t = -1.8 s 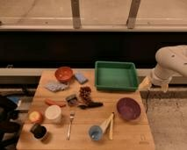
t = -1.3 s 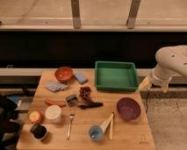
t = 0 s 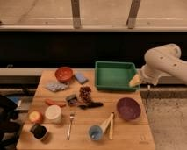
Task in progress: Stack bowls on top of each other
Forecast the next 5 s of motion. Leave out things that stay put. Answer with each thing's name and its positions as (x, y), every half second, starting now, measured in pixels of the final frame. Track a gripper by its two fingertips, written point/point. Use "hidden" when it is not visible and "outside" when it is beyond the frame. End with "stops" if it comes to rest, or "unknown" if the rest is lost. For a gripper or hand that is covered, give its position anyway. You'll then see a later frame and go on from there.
robot's right gripper: (133, 85)/(154, 83) (118, 78)/(137, 74) (108, 75)/(127, 70) (106, 76)/(124, 71) (88, 77)/(104, 70) (70, 76)/(86, 68) (70, 76)/(86, 69) (61, 76)/(76, 68) (62, 75)/(76, 68) (65, 75)/(78, 68) (64, 78)/(77, 72)

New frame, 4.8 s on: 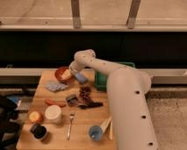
red bowl: (64, 74) (61, 75) (57, 80) (56, 83) (57, 79) (58, 73) (74, 70) (91, 70) (107, 74) (114, 79) (115, 81)
gray patterned cloth: (57, 86) (57, 86) (56, 91) (56, 94) stops
robot's right gripper: (65, 77)/(78, 71) (63, 78)/(72, 74) (66, 77)/(67, 76) (65, 76)/(66, 76) (64, 73)/(65, 73) (68, 67)/(68, 67) (83, 62)/(84, 61) (101, 63)/(102, 63) (119, 69)/(120, 69) (127, 76)/(128, 76) (126, 76)/(127, 76)

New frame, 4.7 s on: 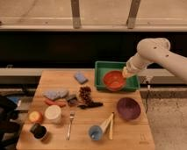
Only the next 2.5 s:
red bowl: (114, 81) (115, 82) (121, 90) (127, 98) (127, 103) (128, 106)
robot's right gripper: (127, 76)/(128, 76) (128, 77)/(129, 77) (140, 87)/(141, 87) (139, 97)/(141, 98) (136, 101)/(148, 104) (133, 101)/(150, 106)

